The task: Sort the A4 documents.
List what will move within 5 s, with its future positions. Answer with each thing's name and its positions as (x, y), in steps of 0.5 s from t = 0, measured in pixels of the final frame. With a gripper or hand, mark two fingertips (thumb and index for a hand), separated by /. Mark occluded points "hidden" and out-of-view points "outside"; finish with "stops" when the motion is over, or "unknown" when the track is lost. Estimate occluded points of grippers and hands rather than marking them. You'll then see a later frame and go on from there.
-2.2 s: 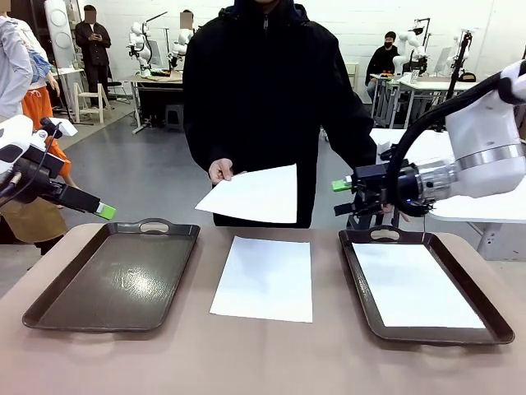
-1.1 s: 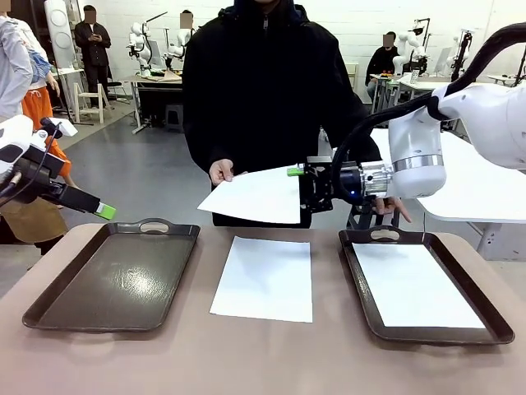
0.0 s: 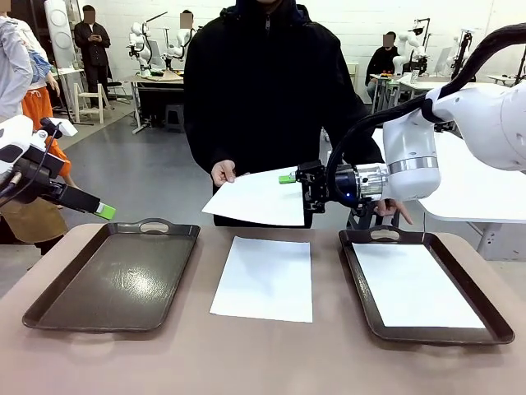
white A4 sheet: (260, 198) (261, 197) (262, 197) (266, 199) (272, 201) (278, 204) (279, 204) (321, 215) (370, 235) (395, 259) (409, 274)
hand on the left: (232, 181)/(248, 174) (233, 181)/(250, 174) (234, 181)/(251, 175) (231, 190)/(242, 187) (223, 205)/(227, 207) (216, 221)/(212, 226) (214, 224)/(209, 230) stops
robot's right gripper: (281, 199)/(280, 183) (279, 192)/(279, 191) (282, 191)/(282, 191) (284, 190)/(284, 190) (285, 191)/(285, 191) (285, 191)/(285, 191) (285, 191)/(285, 191) (323, 197)/(323, 197) (374, 216)/(373, 216) (397, 233)/(397, 233) (419, 255)/(419, 255)

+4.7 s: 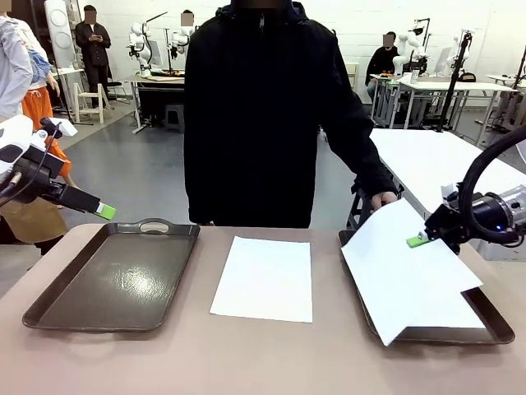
white A4 sheet: (403, 268) (413, 279) (420, 285) (416, 282) (410, 279) (413, 281) (417, 283) stops
hand on the right: (385, 210)/(408, 224) (388, 210)/(409, 224) (389, 210)/(410, 224) (389, 211)/(410, 225) (390, 212)/(411, 226) (391, 212)/(413, 226) (390, 211)/(412, 224) (369, 207)/(383, 213) (327, 216)/(333, 215) (310, 221)/(314, 221) (313, 221)/(317, 220)
robot's right gripper: (409, 246)/(409, 246) (421, 256)/(421, 256) (434, 271)/(434, 271) (426, 267)/(426, 267) (420, 267)/(419, 267) (428, 270)/(420, 264) (447, 267)/(424, 256) (466, 265)/(432, 256) stops

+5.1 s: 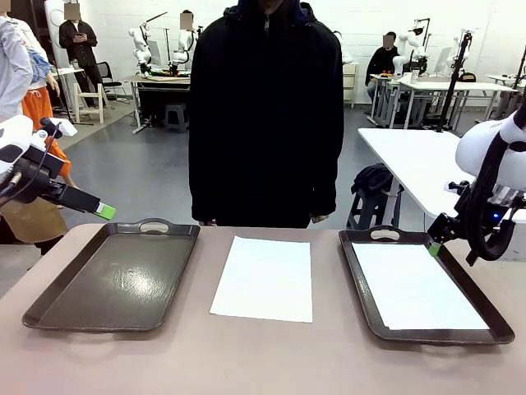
white A4 sheet: (266, 279) (266, 279) (266, 279) (266, 279) (266, 279) (266, 279) (266, 279) (266, 279) (266, 279) (266, 276) (268, 264)
hand on the left: (214, 223)/(209, 230) (214, 223)/(209, 230) (214, 223)/(209, 230) (215, 222)/(210, 230) (215, 222)/(211, 230) (215, 222)/(211, 230) (214, 223)/(210, 230) (215, 222)/(211, 229) (221, 219)/(219, 226) (240, 210)/(242, 218) (246, 221)/(243, 229)
hand on the right: (313, 221)/(317, 220) (313, 221)/(317, 220) (313, 220)/(317, 219) (313, 220)/(317, 219) (313, 220)/(317, 219) (313, 220)/(317, 219) (313, 221)/(317, 220) (303, 225)/(313, 230) (296, 238)/(311, 245) (298, 244)/(310, 248) (302, 234)/(309, 236)
robot's right gripper: (467, 263)/(433, 254) (466, 209)/(436, 211) (450, 206)/(440, 208) (454, 198)/(447, 198) stops

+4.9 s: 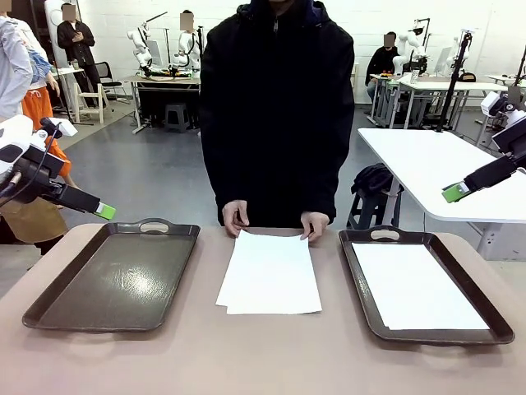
white A4 sheet: (268, 271) (269, 236) (271, 205) (275, 197) (273, 194) (270, 193) (272, 193) (273, 192) (271, 193) stops
hand on the left: (247, 224)/(242, 233) (245, 207)/(247, 212) (244, 192)/(252, 193) (244, 186)/(252, 187) (240, 183)/(247, 185) (222, 187)/(224, 193) (195, 197)/(189, 206) (169, 206)/(155, 220) (157, 209)/(140, 225) stops
hand on the right: (302, 239)/(310, 240) (305, 216)/(307, 217) (308, 196)/(303, 195) (307, 191)/(301, 189) (301, 189)/(296, 184) (299, 187)/(294, 180) (301, 186)/(296, 179) stops
robot's left gripper: (111, 214)/(89, 208) (111, 214)/(89, 208) (111, 214)/(89, 208) (111, 214)/(89, 208) (111, 214)/(89, 208) (111, 214)/(89, 208) (111, 214)/(89, 208) (111, 214)/(89, 208) (123, 212)/(98, 213) (176, 183)/(153, 198) (212, 165)/(196, 186)

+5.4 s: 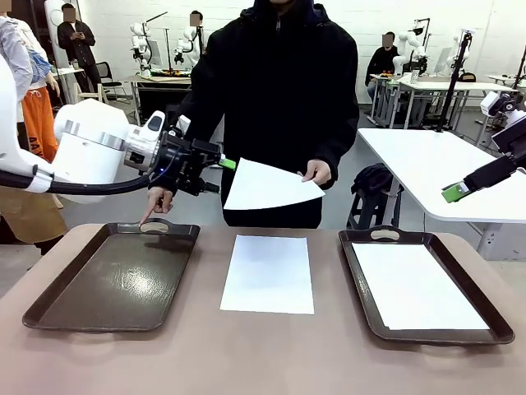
white A4 sheet: (269, 187) (269, 187) (269, 189) (269, 190) (271, 193) (274, 198) (271, 201) (264, 204) (257, 207) (238, 213) (185, 237)
hand on the right: (302, 181)/(298, 174) (302, 181)/(298, 174) (302, 182)/(298, 174) (303, 182)/(298, 175) (303, 183)/(299, 176) (303, 183)/(300, 178) (307, 193)/(305, 189) (313, 208)/(315, 207) (319, 223)/(324, 225) stops
robot's left gripper: (234, 166)/(220, 188) (248, 169)/(236, 192) (257, 174)/(248, 195) (256, 179)/(252, 190) (255, 185)/(254, 185) (255, 185)/(255, 185) (255, 185)/(254, 185) (255, 185)/(254, 185) (254, 185)/(254, 185) (232, 190)/(232, 191) (182, 211)/(182, 211)

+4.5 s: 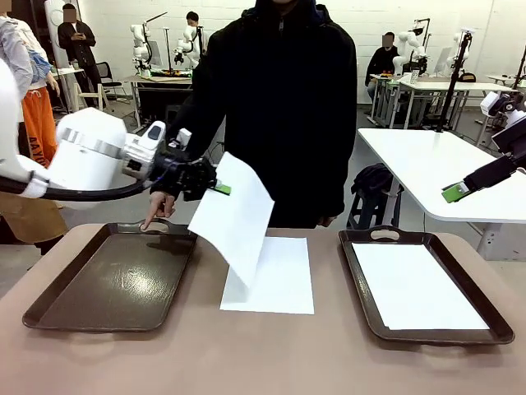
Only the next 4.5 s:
white A4 sheet: (238, 213) (185, 237) (149, 255) (137, 260) (137, 267) (136, 271) (133, 272) (132, 276) stops
hand on the left: (159, 212)/(143, 230) (158, 211)/(142, 227) (159, 208)/(142, 224) (159, 207)/(143, 223) (159, 207)/(143, 223) (160, 207)/(144, 223) (163, 206)/(147, 221) (189, 207)/(179, 214) (216, 213)/(210, 216) (222, 216)/(216, 219)
robot's left gripper: (232, 190)/(232, 191) (182, 211)/(182, 211) (144, 226)/(144, 226) (126, 239)/(126, 240) (122, 248)/(122, 248) (119, 256)/(119, 256) (124, 250)/(109, 256) (124, 238)/(93, 248) (120, 231)/(87, 240) (120, 232)/(87, 241)

